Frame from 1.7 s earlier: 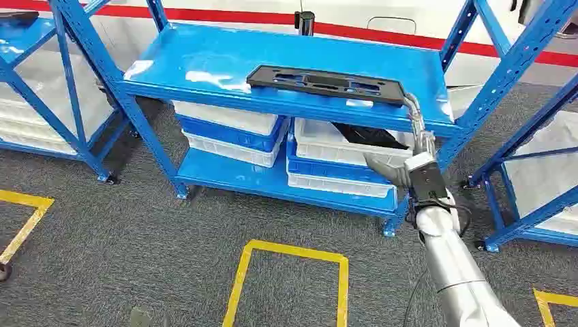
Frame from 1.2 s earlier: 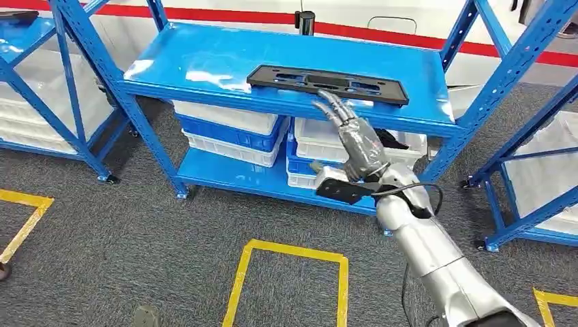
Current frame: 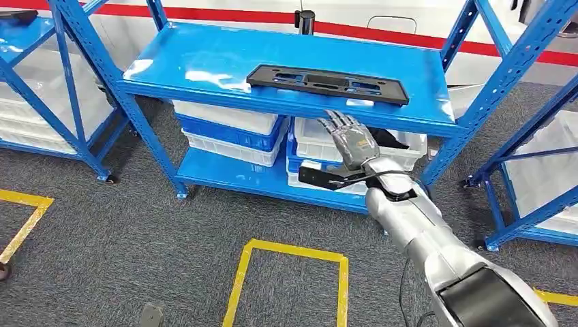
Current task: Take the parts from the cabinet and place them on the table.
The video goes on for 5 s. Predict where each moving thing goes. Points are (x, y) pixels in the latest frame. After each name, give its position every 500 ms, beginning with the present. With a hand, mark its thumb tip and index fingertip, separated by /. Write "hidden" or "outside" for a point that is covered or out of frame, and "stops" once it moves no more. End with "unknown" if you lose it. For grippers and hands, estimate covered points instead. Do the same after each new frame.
black plastic license plate bracket: (327, 84) (298, 92) (269, 100) (253, 126) (246, 135) (241, 141) (237, 146) (249, 147) (255, 147) stops
right robot hand: (323, 165)/(319, 119) (325, 166)/(321, 119) (327, 166)/(323, 118) (323, 167)/(322, 125) (314, 170)/(306, 127) (303, 173)/(287, 128) (293, 176)/(268, 128) (295, 178)/(272, 130) (292, 179)/(271, 133) (287, 177)/(267, 133) (285, 169)/(267, 135)

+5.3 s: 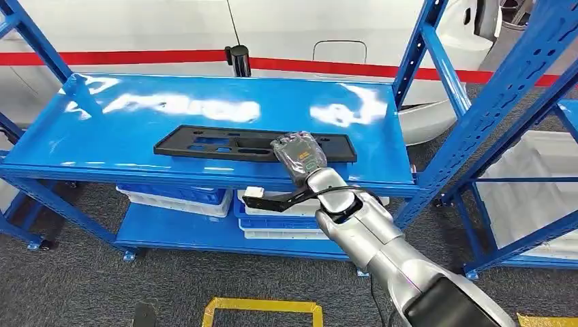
black plastic license plate bracket: (256, 145) (246, 157) (278, 162) (300, 166) (307, 170) (313, 176) (316, 174) (321, 173) (320, 173) (330, 170) (332, 171)
right robot hand: (284, 163)/(272, 144) (282, 163)/(268, 145) (298, 142)/(286, 122) (311, 129)/(300, 109) (320, 133)/(310, 114) (328, 138)/(318, 120) (334, 138)/(325, 119) (340, 137)/(331, 119) (340, 138)/(332, 122) (354, 136)/(346, 117) (356, 136)/(349, 118)

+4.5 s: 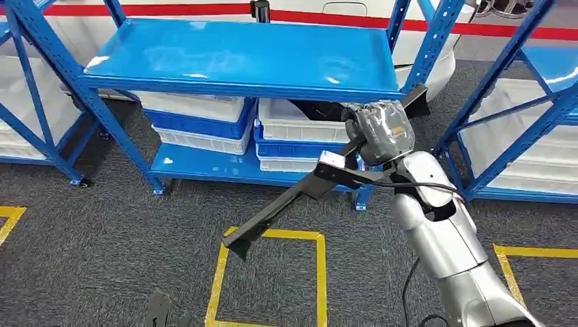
black plastic license plate bracket: (330, 170) (332, 171) (334, 172) (333, 169) (335, 169) (337, 167) (339, 170) (341, 173) (343, 172) (348, 170) (353, 169)
right robot hand: (354, 136)/(346, 117) (356, 136)/(349, 118) (359, 137)/(351, 119) (359, 134)/(350, 116) (359, 134)/(350, 116) (361, 133)/(353, 115) (365, 136)/(359, 117) (369, 138)/(363, 118) (371, 138)/(365, 118) (373, 136)/(368, 117) (378, 137)/(372, 119)

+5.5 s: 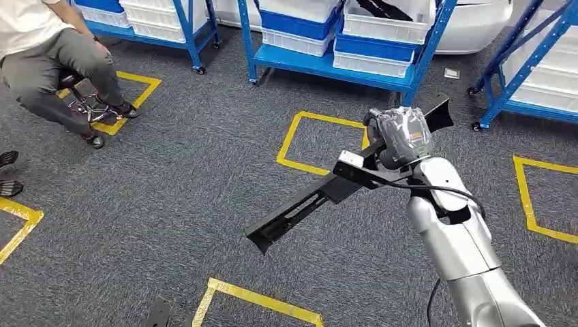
black plastic license plate bracket: (351, 174) (339, 160) (327, 154) (321, 151) (319, 152) (320, 158) (324, 164) (326, 165) (319, 168) (316, 168) (312, 168)
right robot hand: (374, 140)/(366, 122) (361, 126)/(354, 107) (349, 117)/(341, 99) (344, 112)/(335, 95) (340, 114)/(331, 96) (340, 120)/(331, 102) (343, 126)/(334, 109) (347, 130)/(338, 114) (340, 129)/(330, 113) (336, 131)/(327, 114) (332, 128)/(322, 111)

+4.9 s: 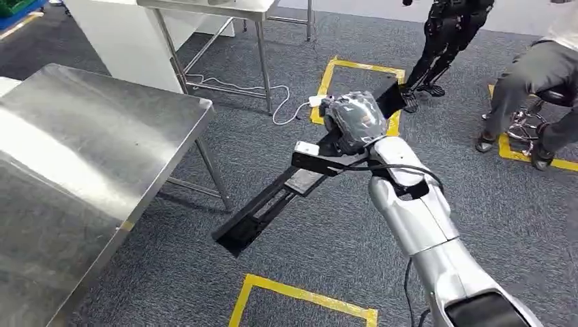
black plastic license plate bracket: (312, 168) (312, 168) (327, 156) (357, 121) (344, 111) (313, 120) (288, 125) (298, 120) (309, 121) stops
right robot hand: (332, 128)/(322, 111) (332, 128)/(322, 111) (349, 122)/(340, 104) (384, 88)/(375, 69) (369, 79)/(359, 61) (332, 86)/(322, 68) (303, 86)/(294, 69) (312, 84)/(303, 66) (323, 88)/(313, 72) stops

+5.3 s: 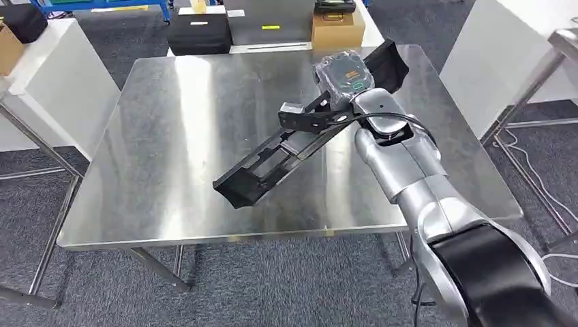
black plastic license plate bracket: (313, 126) (315, 128) (317, 134) (308, 151) (290, 173) (287, 178) (289, 178) (289, 178) (290, 178) (295, 181) (295, 181)
right robot hand: (326, 91)/(316, 75) (328, 92)/(317, 75) (332, 95)/(320, 77) (334, 102)/(321, 68) (333, 107)/(322, 59) (338, 107)/(329, 65) (381, 100)/(383, 61) (421, 93)/(433, 53) outside outside outside

